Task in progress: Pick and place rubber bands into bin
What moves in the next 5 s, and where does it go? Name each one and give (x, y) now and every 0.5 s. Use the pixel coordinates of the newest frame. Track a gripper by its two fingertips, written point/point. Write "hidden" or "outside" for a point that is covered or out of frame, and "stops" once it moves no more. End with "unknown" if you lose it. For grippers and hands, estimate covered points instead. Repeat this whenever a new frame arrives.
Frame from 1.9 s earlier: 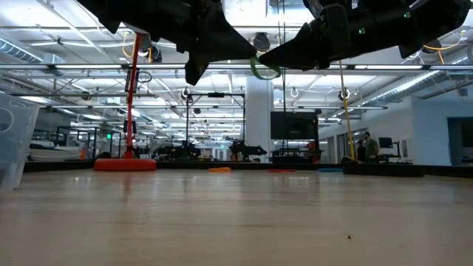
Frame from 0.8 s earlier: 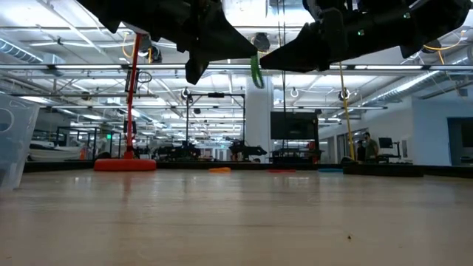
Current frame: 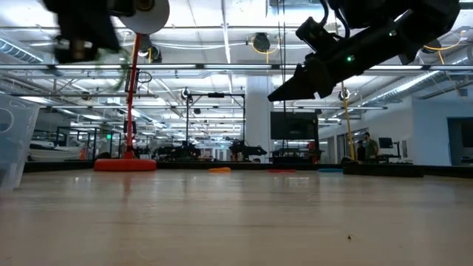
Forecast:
robot's left gripper: (124, 51)/(124, 51) outside outside outside outside outside (71, 36)/(69, 22) (114, 17)/(111, 5) outside (112, 1)/outside (116, 31)/(109, 21)
robot's right gripper: (271, 97)/(273, 94) (276, 111)/(279, 109) (276, 111)/(280, 109) (274, 110)/(276, 109) (274, 110)/(276, 109) (274, 110)/(276, 109) (272, 108)/(275, 107) stops

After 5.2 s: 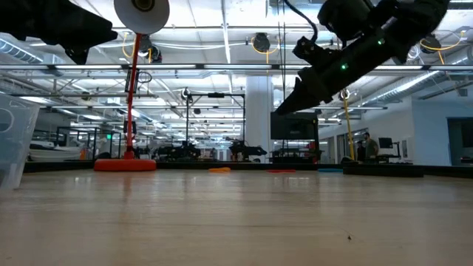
large black rubber band: (383, 171) (383, 171) (383, 171) (383, 171) (383, 171) (381, 170) (375, 170) (331, 121) (321, 76) (315, 61) (306, 67)
robot's left gripper: (118, 34)/(112, 25) (117, 34)/(112, 25) (118, 34)/(112, 25) (118, 34)/(112, 25) (118, 34)/(112, 25) (118, 34)/(112, 25) (118, 33)/(112, 25) (117, 36)/(111, 28) (118, 39)/(112, 29) (121, 42)/(115, 32) (158, 32)/(156, 26)
robot's right gripper: (278, 111)/(281, 110) (276, 96)/(280, 95) (310, 105)/(313, 105) (355, 140)/(358, 139) (373, 160)/(376, 159) (379, 169)/(381, 168) (355, 166)/(356, 166) (320, 111)/(320, 111) (311, 29)/(311, 29) (305, 34)/(305, 34) (292, 42)/(292, 42)

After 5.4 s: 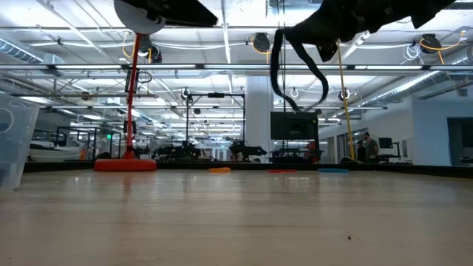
large black rubber band: (299, 72) (294, 68) (290, 65) (286, 62) (283, 59) (286, 63) (299, 74) (296, 75) (282, 67) (271, 55) (264, 47)
robot's left gripper: (212, 22)/(215, 20) (247, 39)/(251, 37) (256, 48)/(261, 45) (259, 51)/(264, 47) (260, 52)/(265, 47) (264, 47)/(268, 42) (273, 20)/(275, 10) (271, 28)/(273, 20) (271, 29)/(273, 20) (271, 30)/(273, 21) (272, 25)/(274, 16)
robot's right gripper: (287, 36)/(287, 36) (289, 21)/(289, 21) (284, 21)/(284, 21) (284, 23)/(284, 23) (280, 11)/(280, 11) (279, 26)/(279, 26) (279, 38)/(279, 38) (277, 31)/(277, 31) (271, 30)/(271, 30) (265, 12)/(265, 12) (264, 9)/(264, 9)

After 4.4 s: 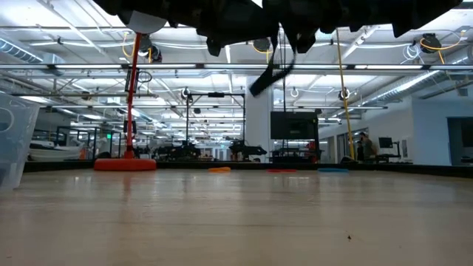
large black rubber band: (273, 56) (266, 48) (262, 44) (261, 45) (246, 52) (212, 67) hidden hidden hidden hidden (7, 150)
robot's left gripper: (270, 30)/(273, 21) (272, 26)/(274, 17) (273, 22)/(273, 19) (273, 21)/(273, 21) (269, 33)/(269, 33) (238, 26)/(238, 26) outside outside outside outside outside
robot's right gripper: (265, 12)/(265, 12) (264, 9)/(264, 9) (264, 8)/(264, 8) (264, 8)/(264, 9) (276, 4)/(270, 19) (308, 22)/(300, 38) (301, 36)/(295, 48) (295, 41)/(291, 53) stops

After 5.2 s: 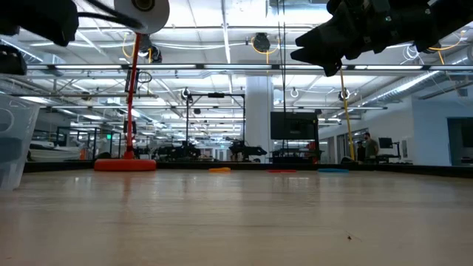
blue rubber band: (333, 170) (333, 170) (333, 170) (333, 170) (333, 170) (333, 170) (333, 170) (334, 169) (334, 167) (322, 121) (307, 64)
robot's left gripper: outside (90, 35)/(78, 10) (103, 27)/(98, 4) (104, 27)/(99, 4) (107, 30)/(105, 9) (109, 35)/(107, 14) (110, 36)/(108, 15) (110, 36)/(108, 15) (110, 36)/(108, 15) (110, 35)/(108, 15) (127, 13)/outside
robot's right gripper: (295, 42)/(291, 53) (296, 41)/(291, 53) (289, 55)/(290, 62) (320, 85)/(325, 85) (324, 128)/(329, 127) (325, 155)/(329, 154) (326, 166)/(330, 164) (328, 170)/(331, 170) (329, 166)/(329, 166) (318, 99)/(318, 99) (317, 30)/(317, 30)

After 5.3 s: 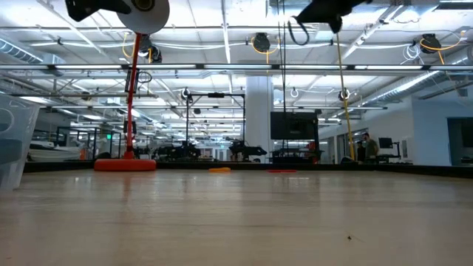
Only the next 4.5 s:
blue rubber band: (298, 30) (266, 46) (242, 58) (245, 56) (245, 56) (243, 58) (231, 59) (198, 43) (76, 24) hidden
robot's left gripper: (132, 12)/outside (146, 40)/(148, 20) (205, 81)/(204, 77) (235, 68)/(234, 56) (239, 60)/(238, 51) (238, 57)/(238, 57) (237, 59)/(237, 58) (212, 44)/(212, 43) (93, 13)/(92, 11) outside
robot's right gripper: (298, 20)/(298, 20) (264, 51)/(264, 51) (246, 42)/(246, 42) (247, 37)/(247, 37) (248, 37)/(248, 37) (248, 37)/(248, 37) (257, 52)/(255, 54) (289, 54)/(281, 63) (290, 56)/(283, 63) (275, 81)/(272, 85)

